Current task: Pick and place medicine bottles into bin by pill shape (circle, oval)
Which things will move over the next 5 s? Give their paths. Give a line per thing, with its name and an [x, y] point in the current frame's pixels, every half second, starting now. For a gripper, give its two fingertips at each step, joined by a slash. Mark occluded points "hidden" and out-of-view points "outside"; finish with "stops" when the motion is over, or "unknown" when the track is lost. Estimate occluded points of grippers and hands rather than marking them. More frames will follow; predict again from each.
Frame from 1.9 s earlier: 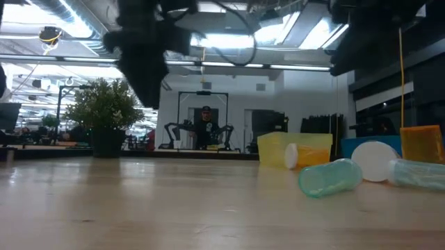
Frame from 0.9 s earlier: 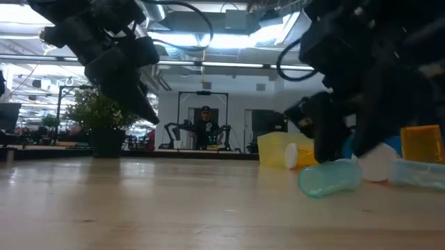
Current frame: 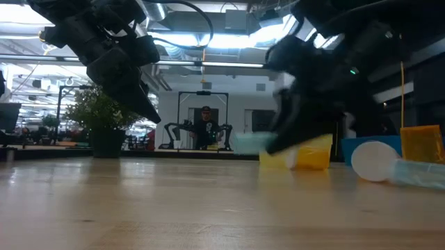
translucent green pill bottle: [259, 143] hidden [286, 108] [284, 106] hidden hidden hidden hidden hidden hidden hidden
translucent light blue pill bottle: [420, 175] [420, 175] [420, 175] [420, 175] [420, 175] [420, 175] [420, 175] [423, 173] [387, 151] [341, 123] [305, 101]
robot's right gripper: [272, 157]/[266, 152] [289, 94]/[294, 92] [292, 109]/[298, 109] [286, 107]/[297, 108] [283, 108]/[294, 114] [349, 103]/[358, 119] [406, 154]/[426, 164] [439, 198]/outside [404, 150]/[402, 153] [284, 66]/[289, 63] [302, 109]/[307, 107]

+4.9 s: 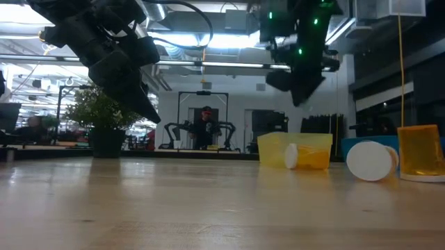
robot's left gripper: [160, 121]/[159, 119] [160, 121]/[159, 119] [160, 121]/[159, 119] [160, 121]/[159, 119] [150, 133]/[147, 137] [142, 111]/[141, 108] [127, 109]/[124, 104] [127, 97]/[122, 90] stops
robot's right gripper: [299, 102]/[304, 99] [272, 118]/[276, 118] [282, 130]/[286, 129] [280, 129]/[289, 128] [301, 93]/[308, 94] [327, 54]/[334, 58] [328, 46]/[335, 50] [349, 76]/[357, 79] [365, 95]/[375, 98] [348, 90]/[346, 95] [332, 107]/[330, 106]

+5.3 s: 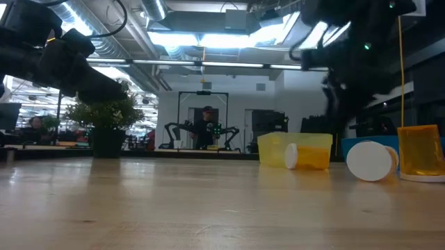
orange pill bottle with white cap: [379, 159] [379, 159] [380, 159] [385, 160] [384, 160] [378, 131] [379, 107] [374, 103] [374, 122] [375, 129] [375, 129]
robot's right gripper: [333, 133]/[328, 127] [393, 134]/[372, 125] [395, 151]/[369, 142] [391, 164]/[368, 154] [384, 164]/[368, 158] [376, 140]/[367, 138] [379, 105]/[377, 100] [382, 103]/[387, 96] [372, 121]/[380, 118] [370, 130]/[380, 127] [370, 130]/[380, 127]

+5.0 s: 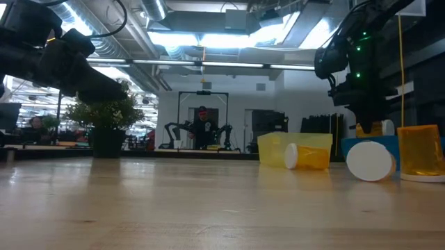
orange pill bottle with white cap: [371, 161] [371, 161] [371, 161] [371, 161] [371, 161] [371, 161] [369, 161] [366, 162] [358, 162] [355, 162] [345, 138]
robot's right gripper: [370, 130]/[380, 127] [370, 130]/[381, 127] [363, 130]/[378, 129] [358, 120]/[369, 120] [351, 108]/[352, 115] [371, 115]/[349, 123] [397, 159]/[367, 159] [390, 174]/[361, 172] [380, 177]/[353, 174] [376, 179]/[350, 176] [347, 158]/[332, 155]

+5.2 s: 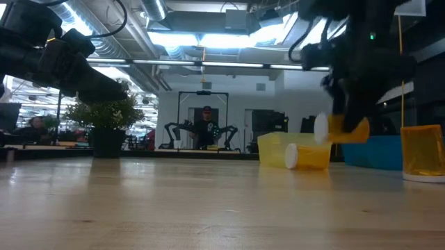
orange pill bottle with white cap: [341, 129] [369, 114] [391, 102] hidden hidden hidden hidden hidden hidden hidden hidden
robot's right gripper: [349, 138]/[340, 135] [382, 90]/[394, 83] [382, 109]/[399, 103] [378, 118]/[396, 114] [368, 128]/[391, 122] [332, 122]/[349, 129] [326, 100]/[330, 116] [326, 148]/[320, 142] [322, 154]/[313, 144] [326, 171]/[315, 161] [318, 167]/[312, 160]

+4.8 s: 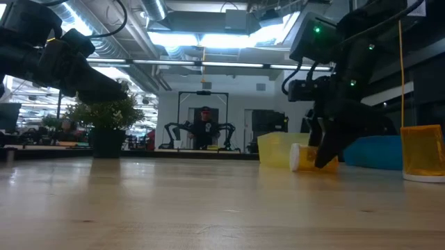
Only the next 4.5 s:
orange pill bottle with white cap: [314, 158] [314, 158] [320, 144] [348, 108] [375, 108] hidden hidden hidden hidden hidden
robot's right gripper: [321, 168]/[313, 160] [320, 175]/[314, 168] [321, 168]/[319, 166] [343, 114]/[350, 110] [376, 114]/[390, 108] [379, 122]/[397, 114] [376, 124]/[395, 117] [363, 118]/[381, 114] [361, 100]/[379, 102] [402, 90]/[417, 96]

